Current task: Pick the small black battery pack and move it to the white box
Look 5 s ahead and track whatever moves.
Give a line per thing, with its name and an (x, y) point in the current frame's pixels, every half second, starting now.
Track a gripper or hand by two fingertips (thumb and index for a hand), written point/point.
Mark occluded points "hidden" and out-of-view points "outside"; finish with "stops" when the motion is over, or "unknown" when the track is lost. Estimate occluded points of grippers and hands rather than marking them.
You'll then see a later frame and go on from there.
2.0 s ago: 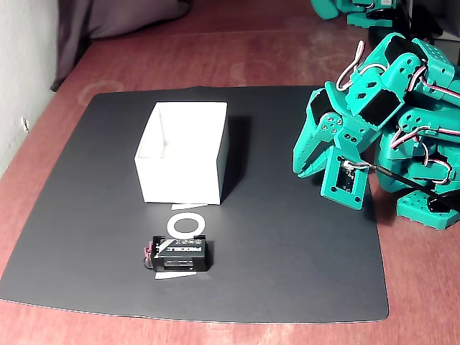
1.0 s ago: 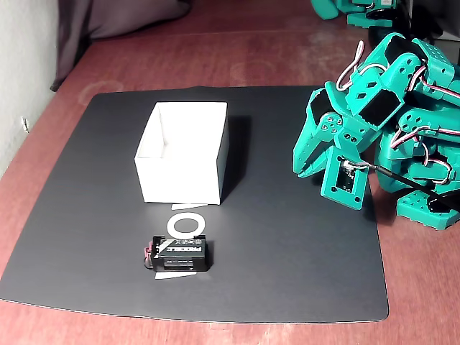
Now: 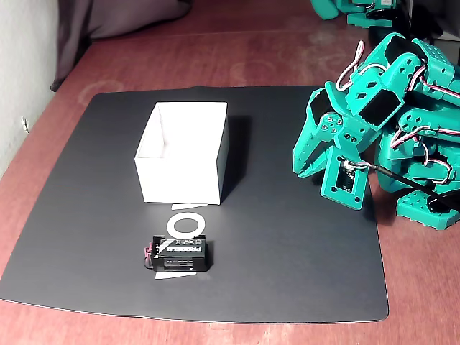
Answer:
gripper: (297, 176)/(297, 175) (297, 176)/(297, 175) (297, 176)/(297, 175) (297, 176)/(297, 175) (295, 174)/(295, 174) (279, 160)/(279, 160) (224, 114)/(224, 114) (162, 88)/(162, 87) (151, 144)/(151, 144) (183, 182)/(183, 182) (184, 206)/(184, 213)

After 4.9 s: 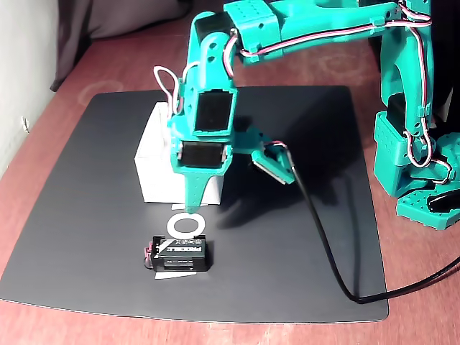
human hand: outside outside outside (231, 9)/(239, 4) (231, 14)/(240, 7) (228, 17)/(239, 10) (229, 20)/(243, 14) (226, 21)/(246, 15) (226, 21)/(248, 14) (227, 22)/(250, 12) (226, 20)/(253, 9)
gripper: (189, 202)/(189, 209) (186, 216)/(188, 241) (172, 218)/(173, 262) (171, 233)/(172, 277) (183, 248)/(187, 294) (177, 254)/(178, 299) (181, 254)/(180, 300) (184, 254)/(176, 299) (176, 256)/(164, 293) (176, 257)/(168, 280) (185, 255)/(181, 270)

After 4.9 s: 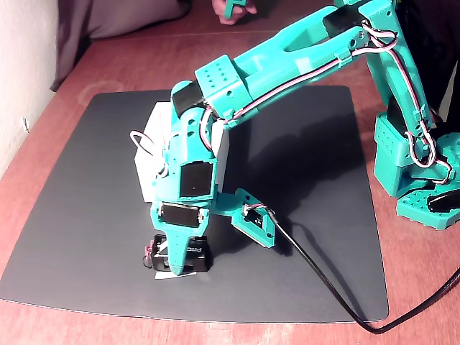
black battery pack: (179, 253) (179, 253) (179, 253) (177, 253) (175, 254) (172, 255) (170, 256) stops
human hand: (227, 20)/(254, 10) (223, 19)/(252, 7) (222, 17)/(248, 10) (220, 16)/(246, 9) (218, 14)/(244, 9) outside outside (230, 3)/(239, 1) (225, 8)/(240, 5) (218, 14)/(241, 11) (218, 11)/(240, 9)
gripper: (185, 255)/(181, 270) (185, 255)/(181, 270) (185, 255)/(181, 269) (179, 255)/(176, 269) (180, 256)/(176, 269) (179, 256)/(176, 269) (169, 247)/(166, 258) (160, 243)/(158, 251) (162, 240)/(157, 257) (176, 252)/(170, 271) (174, 252)/(170, 265)

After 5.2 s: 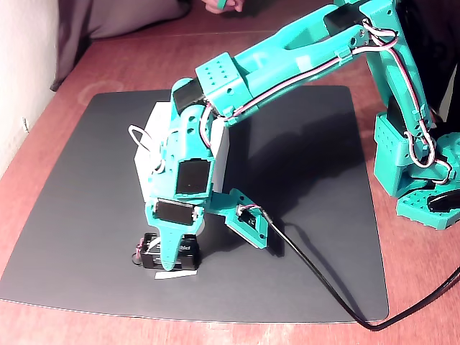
black battery pack: (168, 251) (154, 235) (119, 157) (167, 84) (193, 102) (188, 116) (176, 146) (169, 162) stops
gripper: (174, 252)/(170, 265) (158, 237)/(154, 249) (125, 164)/(114, 169) (179, 89)/(164, 87) (195, 108)/(180, 106) (185, 115)/(171, 113) (188, 127)/(174, 126) (188, 126)/(171, 125) (192, 113)/(176, 108) (274, 125)/(258, 120) (271, 141)/(256, 129)

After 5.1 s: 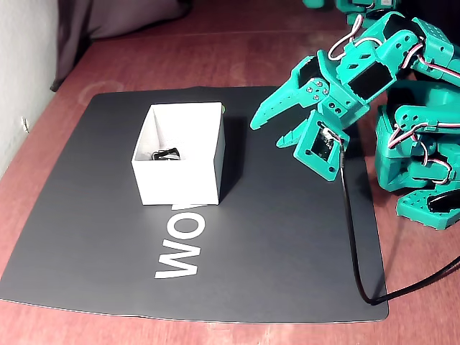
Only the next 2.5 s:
gripper: (272, 144)/(257, 131) (292, 165)/(277, 153) (292, 169)/(277, 158) (295, 171)/(295, 171) stops

